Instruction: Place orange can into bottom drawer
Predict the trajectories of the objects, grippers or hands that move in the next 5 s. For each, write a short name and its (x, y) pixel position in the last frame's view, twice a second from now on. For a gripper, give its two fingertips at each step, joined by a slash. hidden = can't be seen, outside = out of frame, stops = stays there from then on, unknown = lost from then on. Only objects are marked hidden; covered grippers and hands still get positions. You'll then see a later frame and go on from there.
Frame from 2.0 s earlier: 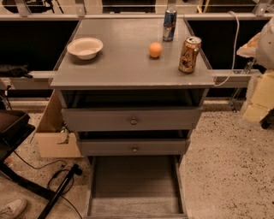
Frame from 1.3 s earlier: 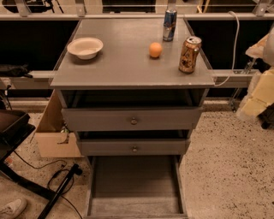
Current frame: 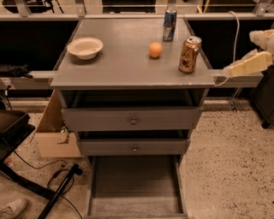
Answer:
orange soda can: (190, 55) (190, 55) (190, 55) (190, 55) (190, 55) (190, 55) (190, 55) (186, 55) (185, 54) (185, 51) (186, 44)
robot gripper: (225, 72)/(250, 36) (218, 71)/(244, 38) (208, 64)/(231, 36) (197, 57)/(217, 34) (191, 56)/(209, 33) (187, 58)/(203, 36) (180, 59)/(190, 42) (177, 58)/(184, 46) (176, 57)/(182, 47) (176, 54)/(182, 43) (176, 49)/(183, 37)

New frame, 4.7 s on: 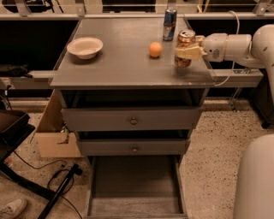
orange soda can: (185, 48) (187, 43) (193, 43) (190, 70) (184, 91) (177, 110) (170, 121) (165, 132) (162, 145) (160, 152) (158, 158)
robot gripper: (175, 52)/(182, 41) (177, 48)/(184, 35) (181, 49)/(189, 35) (177, 75)/(186, 61) (172, 96)/(181, 82) (166, 115)/(174, 101) (159, 126)/(168, 113) (154, 137)/(162, 124) (152, 150)/(159, 137) (151, 158)/(157, 145) (149, 164)/(155, 151)

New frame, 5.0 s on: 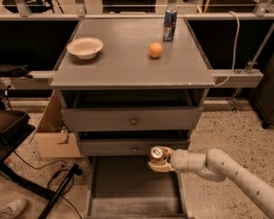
orange soda can: (158, 158) (152, 170) (149, 179) (147, 186) (146, 189) (146, 189) (145, 191) (146, 193) stops
robot gripper: (149, 164)/(155, 151) (145, 177)/(149, 163) (142, 186)/(146, 172) (140, 192)/(144, 179) (140, 195)/(144, 182) (139, 195)/(144, 182) (139, 198)/(142, 182) (142, 204)/(143, 178) (147, 209)/(148, 174) (152, 210)/(151, 174) (164, 214)/(158, 175)

